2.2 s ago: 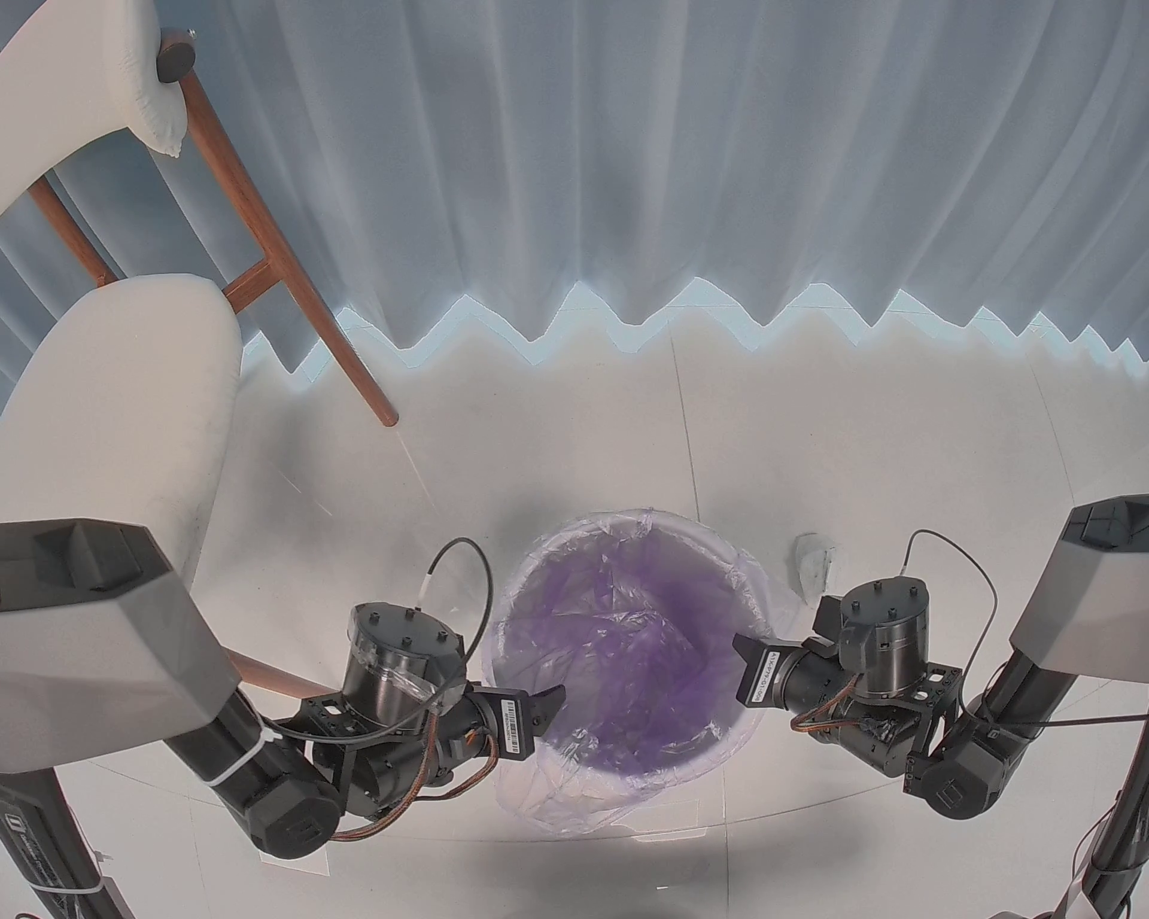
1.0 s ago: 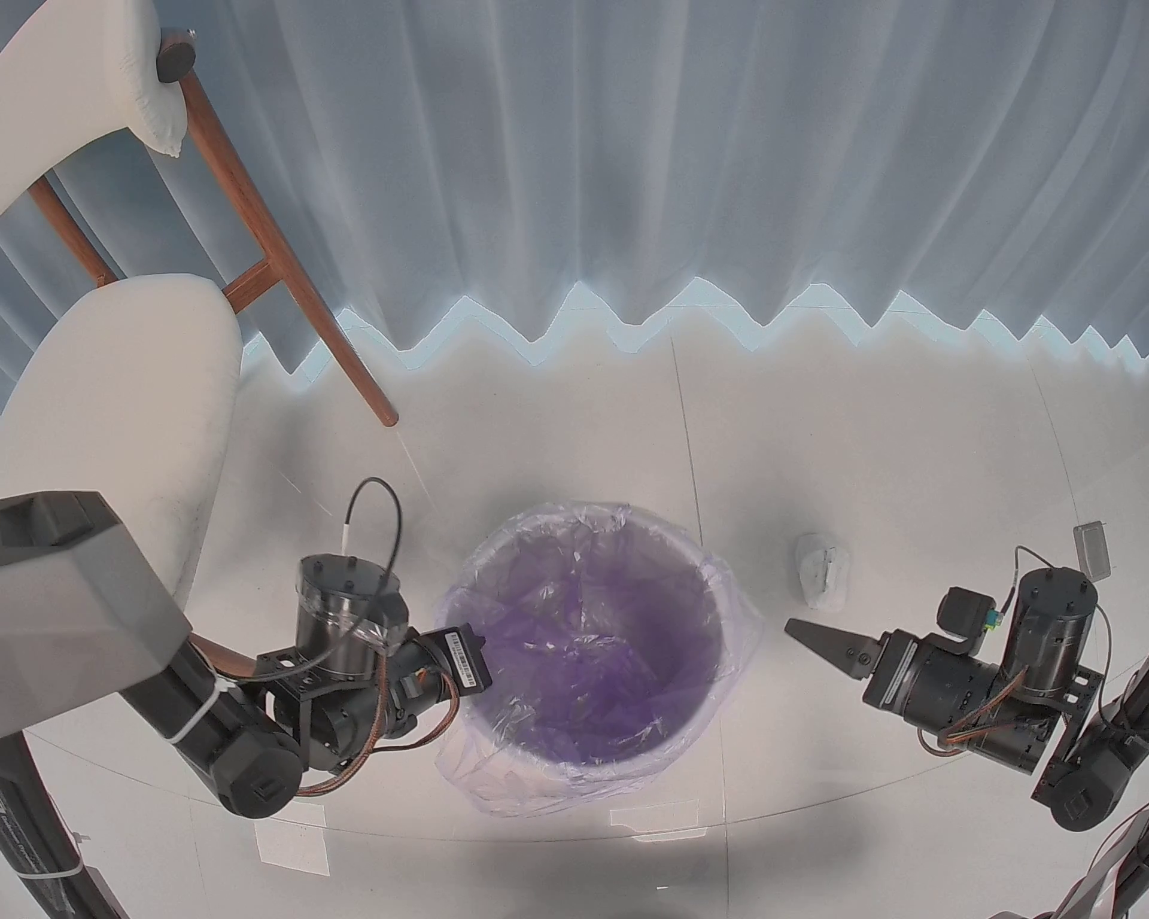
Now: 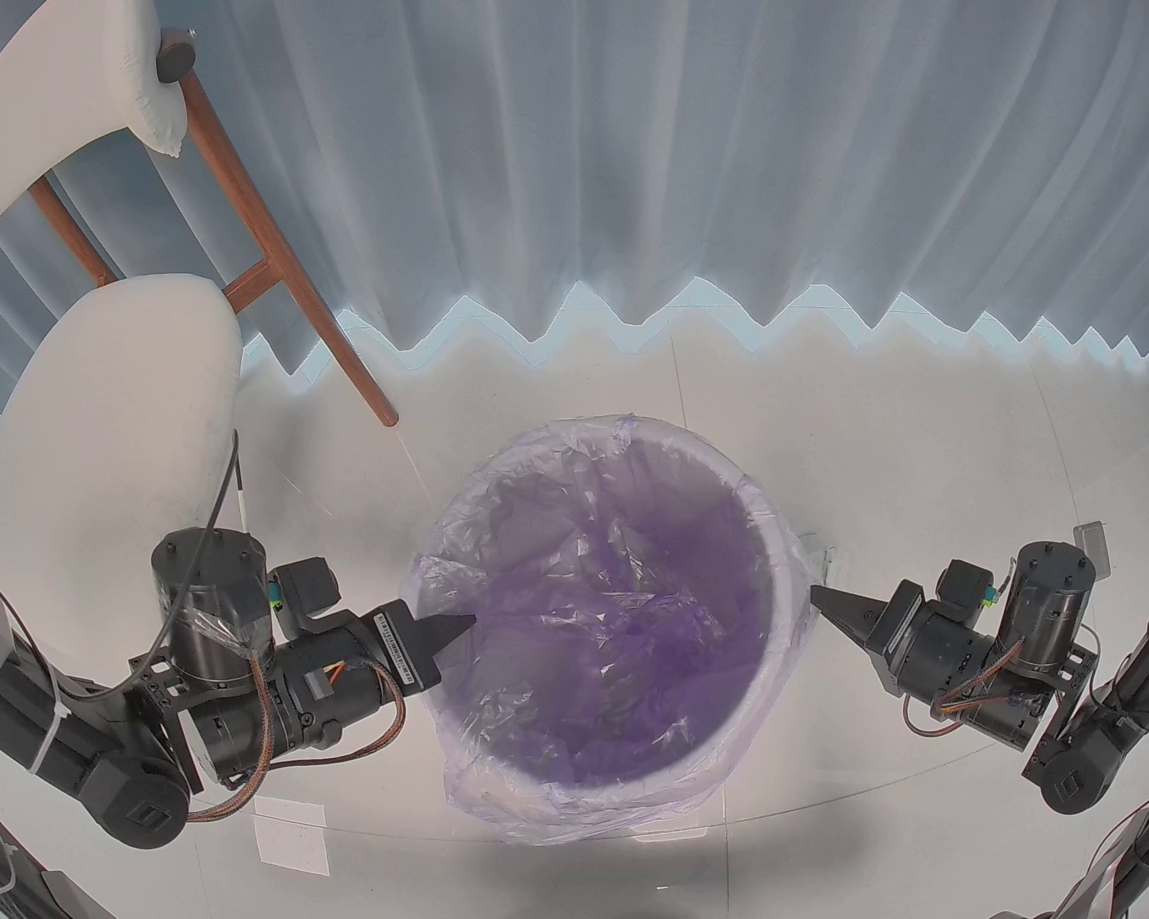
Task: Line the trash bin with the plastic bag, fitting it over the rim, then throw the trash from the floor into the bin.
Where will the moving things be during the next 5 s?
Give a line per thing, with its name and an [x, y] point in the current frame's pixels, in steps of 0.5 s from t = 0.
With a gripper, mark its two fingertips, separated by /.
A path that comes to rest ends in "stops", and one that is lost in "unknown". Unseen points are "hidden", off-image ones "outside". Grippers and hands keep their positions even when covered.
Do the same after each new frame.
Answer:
round white trash bin: [609, 616] [607, 605] [597, 591] [604, 572] [624, 551] [630, 536] [622, 532] [614, 533] [607, 553] [600, 573] [603, 570]
purple plastic bag: [609, 626] [603, 616] [594, 600] [602, 582] [621, 561] [627, 546] [622, 535] [614, 537] [607, 558] [600, 578] [600, 578]
robot's left gripper: [463, 623]/[472, 618] [462, 616]/[471, 611] [454, 619]/[463, 614] [466, 583]/[475, 576] [496, 592]/[505, 586] [496, 586]/[506, 579] [484, 583]/[494, 576] [478, 584]/[487, 578] [489, 575]/[498, 569] [500, 609]/[509, 605] [466, 622]/[538, 582]
robot's right gripper: [811, 597]/[821, 611] [807, 608]/[809, 611] [803, 608]/[834, 638] [753, 704]/[803, 725] [703, 689]/[760, 712] [704, 703]/[764, 726] [745, 676]/[800, 710] [767, 719]/[823, 753] [835, 656]/[884, 699] [848, 645]/[895, 689] [851, 651]/[898, 695]

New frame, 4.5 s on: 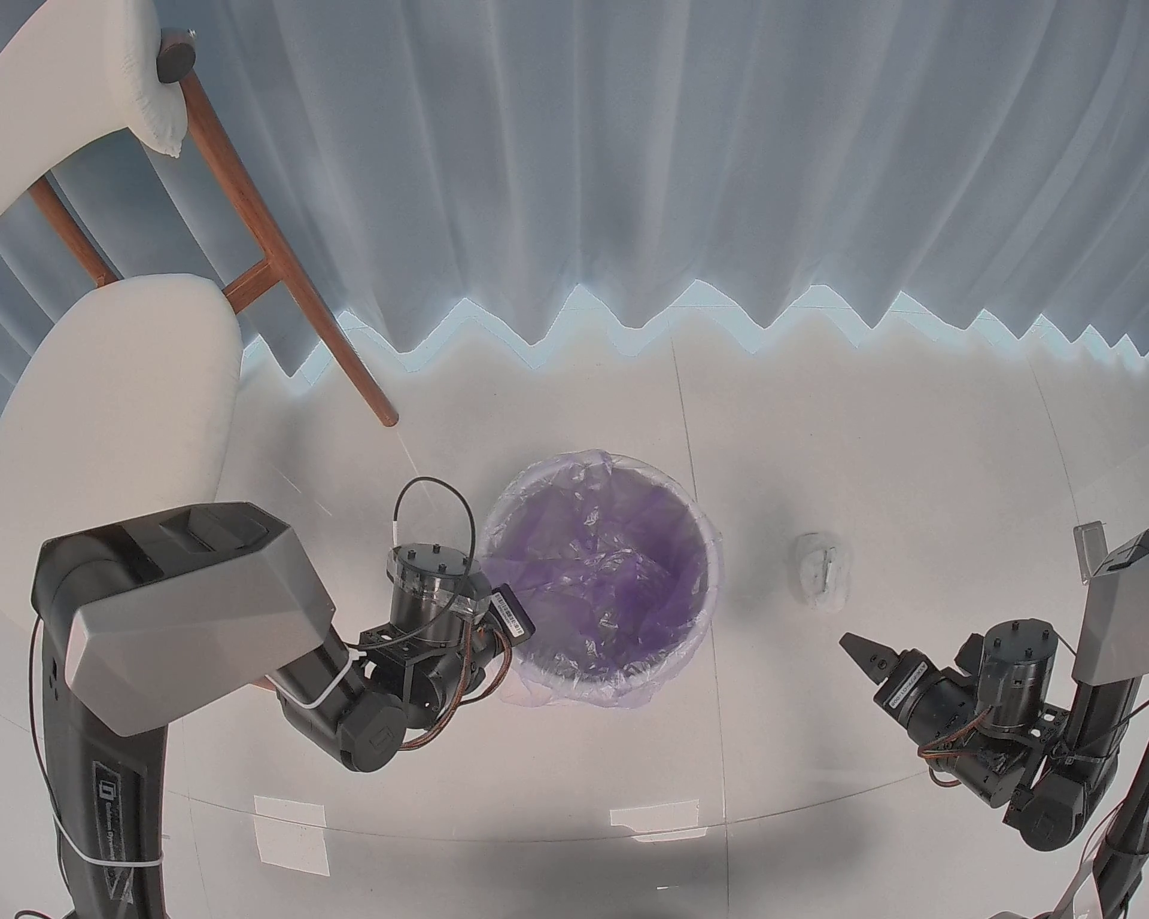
robot's left gripper: [500, 609]/[509, 605] [466, 622]/[538, 582] [396, 564]/[480, 521] [245, 586]/[318, 553] [225, 602]/[296, 610] [212, 595]/[285, 617] [221, 615]/[301, 647] [214, 611]/[296, 644] [196, 605]/[278, 634] [190, 602]/[272, 631] [162, 594]/[241, 615]
robot's right gripper: [848, 645]/[895, 689] [851, 651]/[898, 695] [854, 652]/[897, 701] [872, 616]/[916, 658] [869, 592]/[921, 620] [851, 605]/[910, 620] [833, 601]/[892, 615] [811, 583]/[869, 597] [797, 567]/[854, 581] [822, 577]/[828, 579] [820, 581]/[826, 583]

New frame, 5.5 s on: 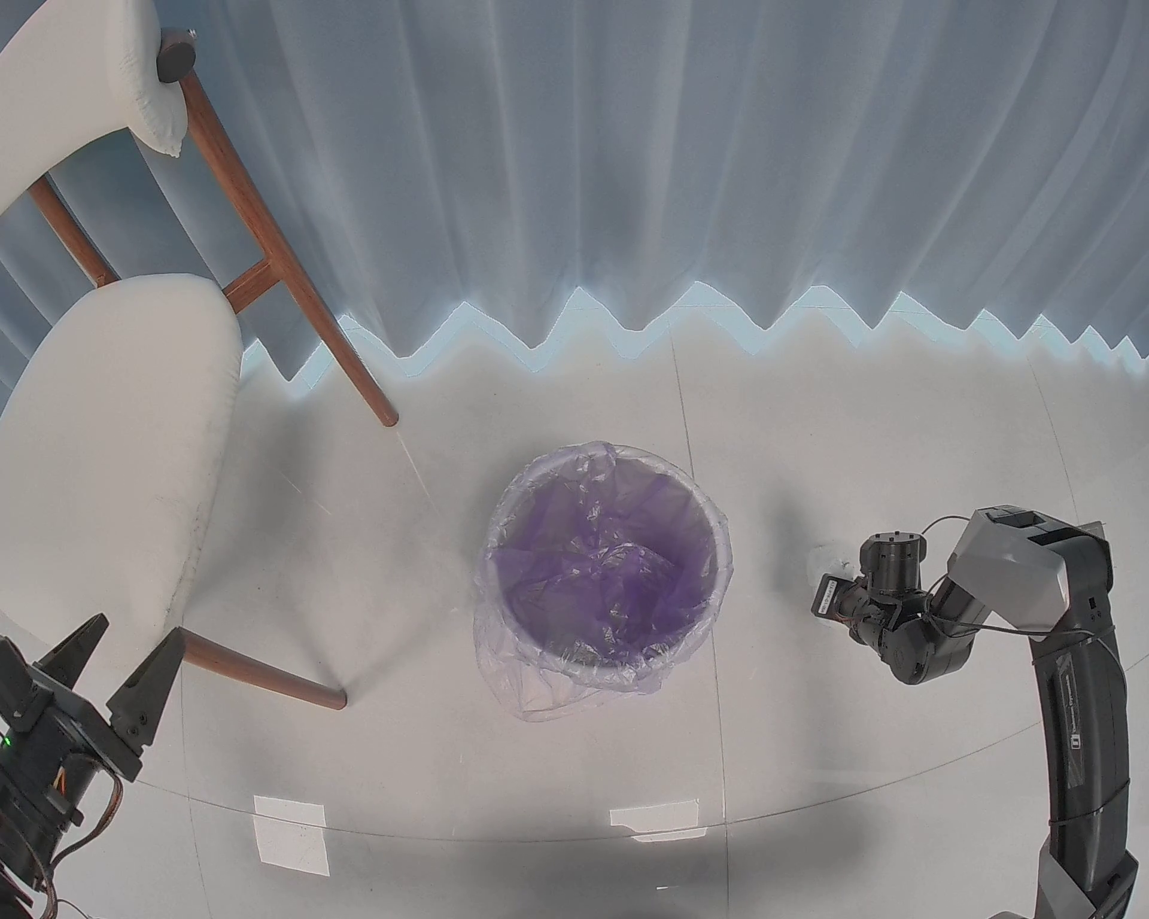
crumpled white tissue: [833, 580] [853, 599] [867, 612] [882, 625] [896, 637] [913, 625] [929, 613] [942, 601] [941, 591] [939, 580] [890, 600]
robot's left gripper: [105, 619]/[178, 637] [74, 727]/[147, 770] [56, 762]/[132, 802] [38, 765]/[107, 785] [53, 769]/[122, 796] [53, 767]/[128, 801] [70, 769]/[154, 825] [71, 772]/[150, 821] [53, 770]/[131, 804] stops
robot's right gripper: [830, 587]/[836, 589] [849, 606]/[855, 607] [867, 620]/[873, 621] [881, 629]/[888, 630] [896, 647]/[902, 647] [913, 658]/[919, 658] [932, 639]/[939, 640] [942, 613]/[949, 613] [951, 595]/[957, 595] [944, 586]/[950, 586] [888, 614]/[895, 612]

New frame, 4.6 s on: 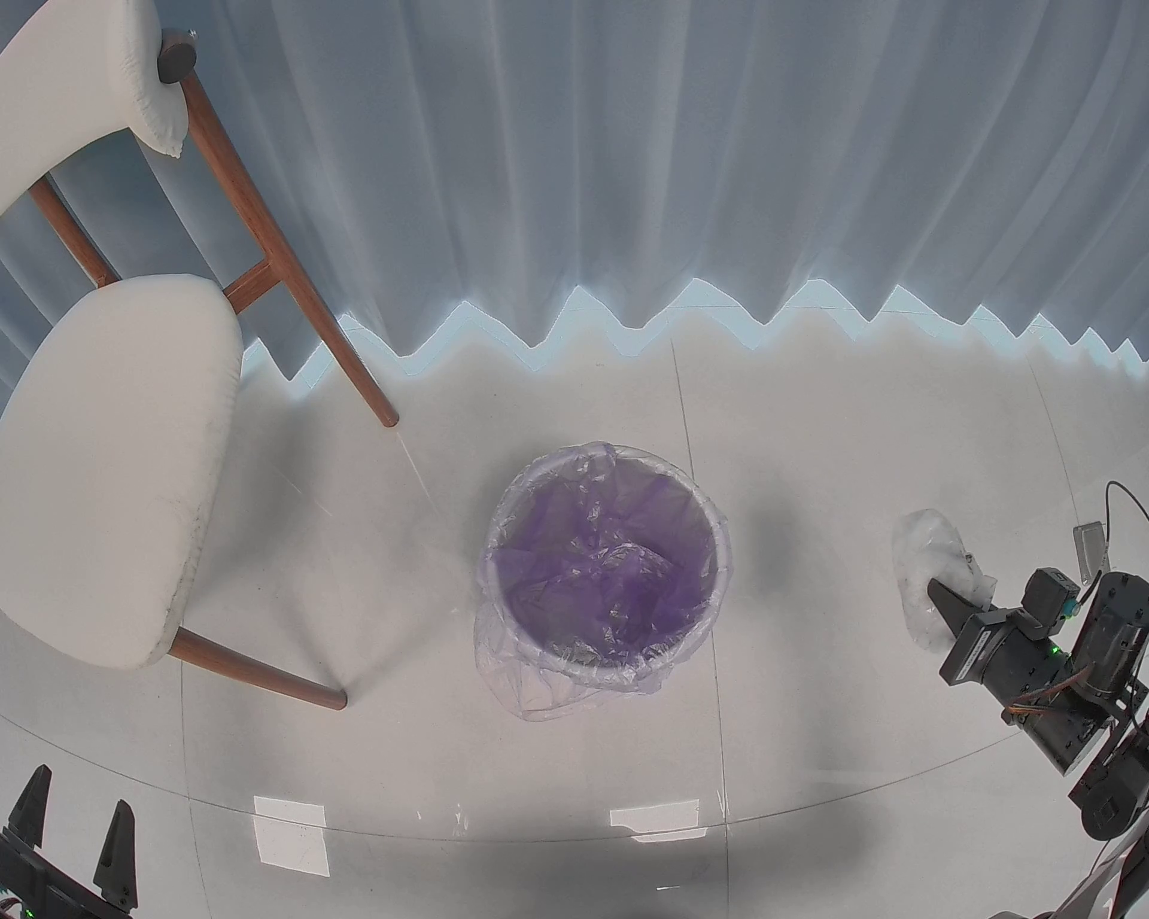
crumpled white tissue: [939, 578] [878, 605] [835, 637] [804, 639] [773, 640] [736, 605] [703, 563] [673, 535] [651, 528] [637, 537] [627, 557]
robot's right gripper: [935, 590]/[941, 590] [877, 621]/[884, 619] [838, 653]/[845, 649] [808, 681]/[815, 676] [780, 663]/[788, 658] [741, 623]/[750, 619] [707, 576]/[715, 574] [673, 544]/[682, 542] [652, 541]/[660, 539] [641, 550]/[649, 549] [628, 558]/[657, 554]

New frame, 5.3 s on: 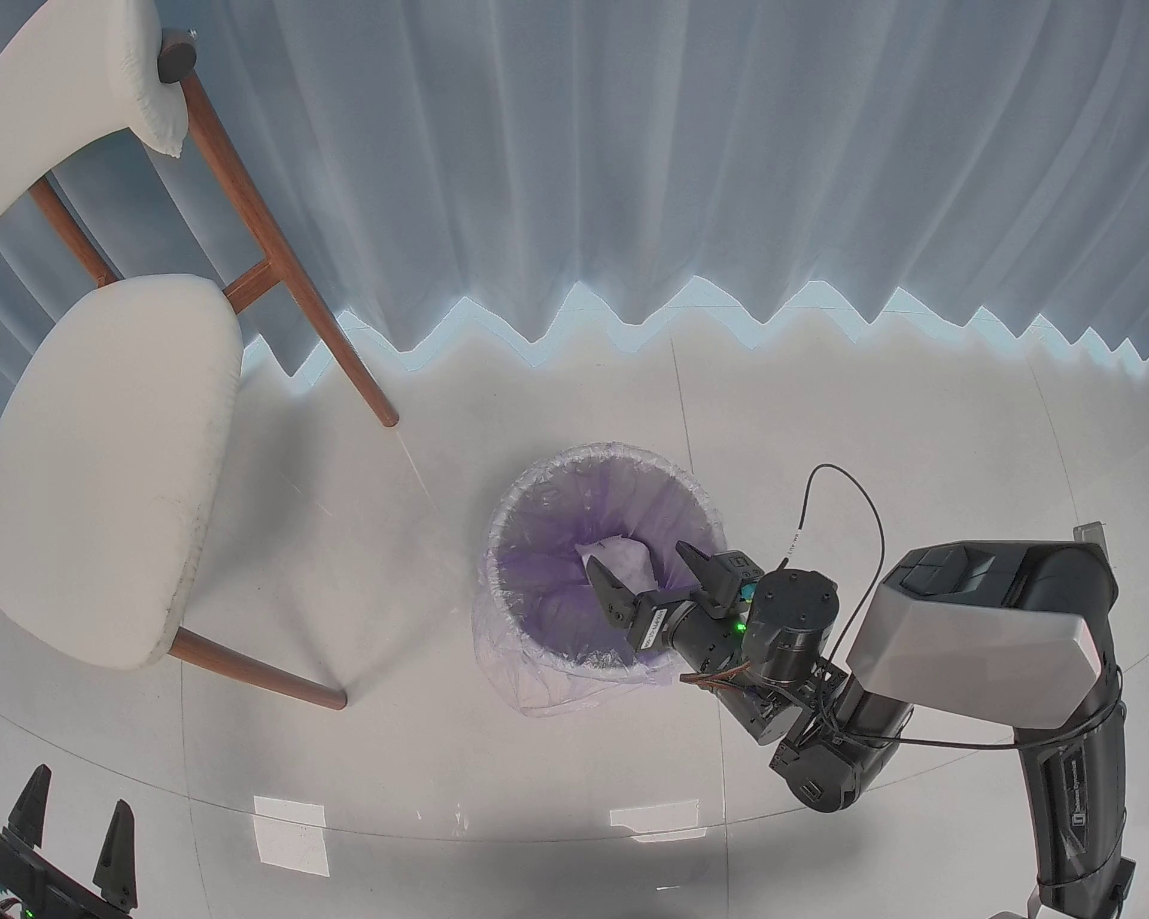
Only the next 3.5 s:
robot's right gripper: [597, 564]/[681, 552] [606, 566]/[692, 555] [644, 565]/[733, 553] [704, 555]/[792, 548] [842, 537]/[917, 539] [1024, 512]/[1080, 536] [1091, 597]/[1143, 614] [1078, 756]/[1138, 725]

